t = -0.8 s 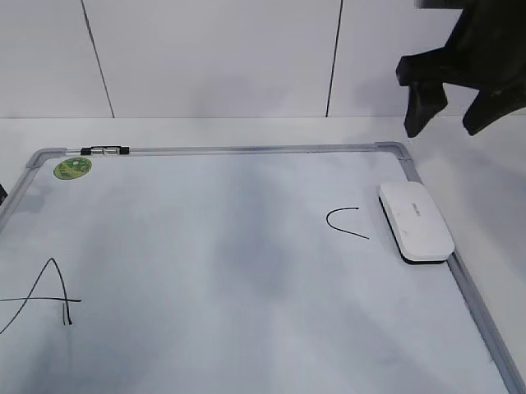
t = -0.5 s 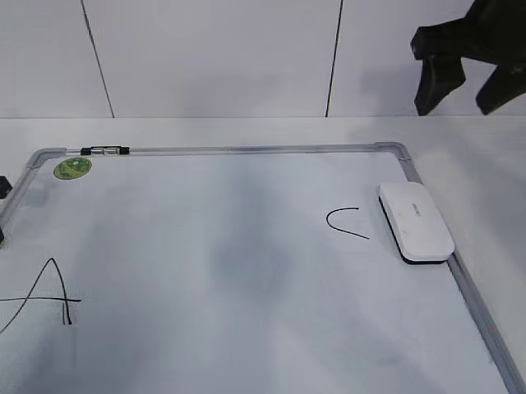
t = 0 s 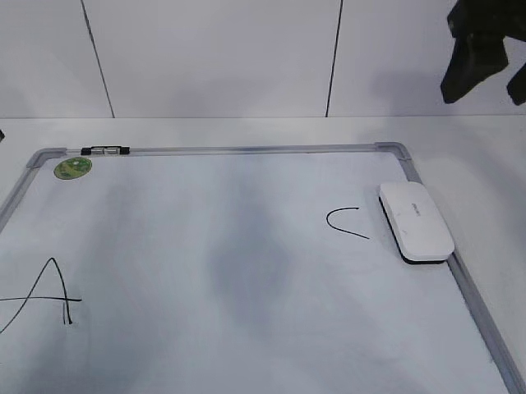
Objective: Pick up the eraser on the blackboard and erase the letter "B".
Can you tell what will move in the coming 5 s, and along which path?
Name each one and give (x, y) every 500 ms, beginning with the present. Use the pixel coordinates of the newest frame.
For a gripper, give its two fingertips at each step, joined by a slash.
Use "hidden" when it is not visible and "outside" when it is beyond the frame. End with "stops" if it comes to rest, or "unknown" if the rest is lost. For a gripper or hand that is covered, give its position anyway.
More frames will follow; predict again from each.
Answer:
robot's left gripper: (16, 178)/(38, 176) outside/(8, 180) outside outside outside outside stops
robot's right gripper: (451, 97)/(510, 97) (512, 142)/outside outside outside outside stops

